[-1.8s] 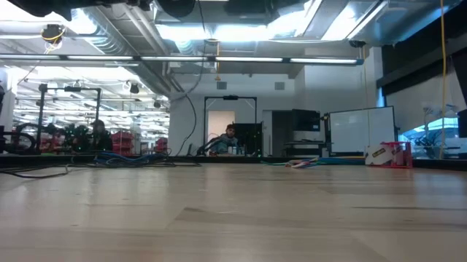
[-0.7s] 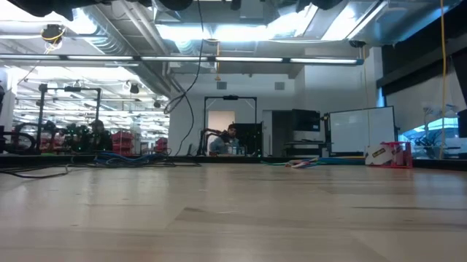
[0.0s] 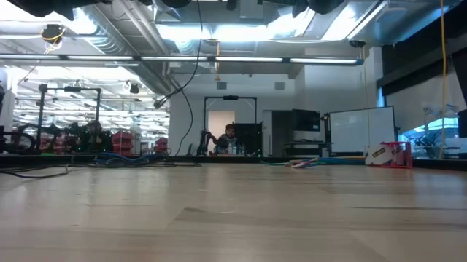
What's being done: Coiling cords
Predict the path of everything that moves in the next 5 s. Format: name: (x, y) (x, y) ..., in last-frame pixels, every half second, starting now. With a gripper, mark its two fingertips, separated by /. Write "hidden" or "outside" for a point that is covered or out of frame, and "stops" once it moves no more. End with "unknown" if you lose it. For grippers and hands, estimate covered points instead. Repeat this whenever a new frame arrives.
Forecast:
black spool: (177, 0) (182, 0) (181, 0) (187, 0) (217, 1) (224, 10) (225, 14) (223, 12) (222, 11) (239, 17) (248, 24)
black cord: (182, 100) (186, 103) (182, 100) (185, 101) (196, 102) (206, 104) (209, 106) (208, 105) (207, 104) (191, 103) (168, 111)
robot's left gripper: outside outside outside outside (184, 4)/(185, 1) (208, 59)/(208, 62) (208, 84)/(207, 90) (219, 83)/(218, 90) (219, 97)/(218, 104) (204, 77)/(204, 78) (154, 118)/(154, 119)
robot's right gripper: outside outside outside outside outside outside (225, 0)/(225, 0) outside outside outside (249, 15)/(249, 15)

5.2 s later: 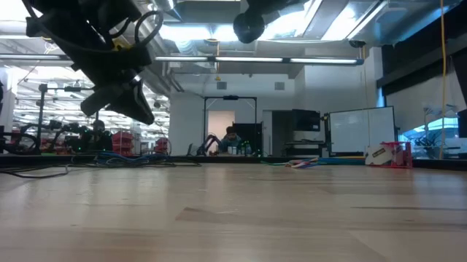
black spool: (249, 27) (249, 30) (239, 34) (225, 40) (218, 46) (213, 42) (215, 36) (219, 32) (223, 29) stops
black cord: (159, 116) (241, 113) (214, 113) (206, 113) (200, 116) (196, 113) (200, 110) (210, 107) (217, 105) stops
robot's left gripper: (153, 119)/(152, 122) (148, 103)/(144, 111) (197, 41)/(198, 45) (207, 20)/(209, 21) (207, 22)/(208, 23) (206, 25)/(207, 27) (206, 27)/(206, 31) (207, 29)/(207, 35) (209, 26)/(208, 32) (209, 26)/(208, 32) (223, 47)/(223, 50)
robot's right gripper: (247, 15)/(248, 15) (247, 18)/(247, 18) (237, 21)/(238, 21) (223, 28)/(224, 28) (218, 24)/(218, 24) (211, 33)/(211, 33) (232, 32)/(232, 32) (227, 19)/(227, 19) (229, 17)/(229, 17) stops

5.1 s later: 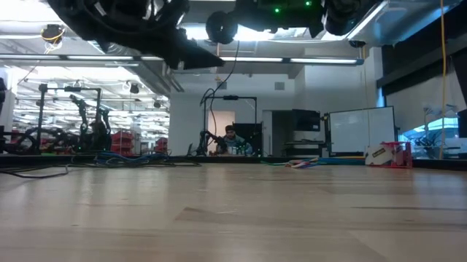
black spool: (221, 27) (221, 27) (220, 27) (219, 27) (215, 29) (208, 37) (203, 46) (201, 54) (201, 58) stops
black cord: (215, 104) (210, 105) (205, 105) (190, 103) (176, 99) (176, 97) (178, 98) (184, 101) (183, 103) (182, 108) (188, 115)
robot's left gripper: (222, 60)/(224, 63) (227, 78)/(232, 78) (224, 87)/(224, 87) (199, 69)/(199, 69) (176, 37)/(176, 37) (186, 26)/(186, 26) (185, 25)/(186, 25) (200, 36)/(200, 36) (204, 39)/(205, 39) (206, 40)/(209, 39) (214, 63)/(217, 64)
robot's right gripper: (227, 16)/(227, 16) (227, 16)/(227, 16) (226, 15)/(227, 15) (223, 10)/(223, 10) (222, 17)/(222, 17) (218, 24)/(218, 24) (206, 35)/(207, 35) (206, 47)/(206, 47) stops

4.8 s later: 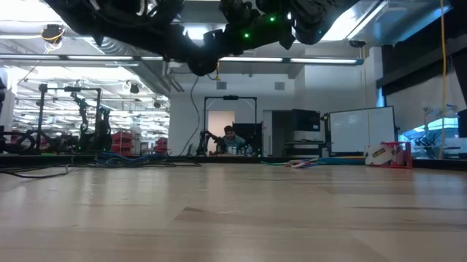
black spool: (202, 60) (202, 56) (201, 56) (201, 57) (201, 58) (201, 60) (202, 60) (202, 60) (201, 57) (198, 48) (193, 32)
black cord: (191, 115) (182, 116) (179, 119) (180, 122) (180, 126) (169, 119) (169, 119) (169, 119) (172, 118) (181, 117) (182, 114)
robot's left gripper: (212, 59)/(214, 59) (213, 69)/(216, 70) (204, 87)/(205, 88) (205, 104)/(206, 106) (204, 110)/(204, 114) (176, 89)/(175, 92) (182, 62)/(181, 61) (187, 65)/(188, 63) (195, 72)/(195, 72) (210, 66)/(210, 66) (213, 67)/(213, 67)
robot's right gripper: (207, 48)/(207, 48) (206, 48)/(206, 48) (206, 45)/(207, 45) (206, 45)/(206, 45) (206, 46)/(206, 46) (206, 47)/(206, 47) (206, 47)/(207, 47) (207, 48)/(207, 48) (207, 46)/(207, 46) (201, 31)/(201, 31) (198, 22)/(198, 22)

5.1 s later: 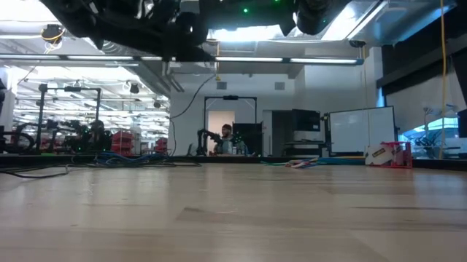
black spool: (192, 28) (194, 27) (197, 26) (201, 26) (203, 29) (203, 29) (203, 26) (203, 28) (203, 28) (204, 30) (206, 36)
black cord: (182, 114) (180, 114) (177, 114) (182, 115) (204, 121) (203, 119) (202, 116) (202, 116) (201, 116) (180, 114) (157, 103)
robot's left gripper: (213, 58)/(213, 58) (213, 48)/(213, 48) (207, 65)/(207, 65) (205, 70)/(205, 70) (189, 78)/(191, 83) (171, 84)/(171, 85) (191, 89)/(192, 86) (222, 93)/(225, 93) (220, 102)/(223, 104) (202, 107)/(202, 107) (167, 37)/(167, 37)
robot's right gripper: (198, 20)/(198, 20) (194, 16)/(194, 16) (199, 6)/(199, 7) (207, 7)/(207, 7) (208, 17)/(208, 17) (207, 15)/(207, 15) (207, 13)/(207, 13) (207, 15)/(207, 15) (207, 14)/(207, 14) (208, 16)/(208, 16) (210, 23)/(210, 23)

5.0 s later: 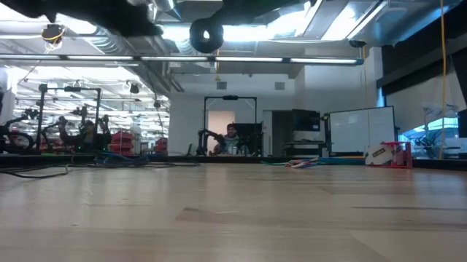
black cord: (157, 103) (156, 100) (161, 108) (166, 116) (169, 118) (167, 116) (170, 117) (175, 117) (180, 118) (195, 120) (201, 120)
robot's left gripper: (167, 37)/(167, 37) (170, 6)/(170, 6) (207, 3)/(207, 3) (221, 20)/(222, 20) (206, 43)/(206, 43) (216, 29)/(216, 29) (201, 30)/(204, 35) (179, 10)/(183, 14) (172, 55)/(175, 57) (167, 59)/(171, 62) (176, 66)/(178, 67)
robot's right gripper: (210, 23)/(210, 23) (208, 29)/(208, 29) (211, 35)/(211, 35) (211, 32)/(211, 32) (211, 31)/(211, 31) stops

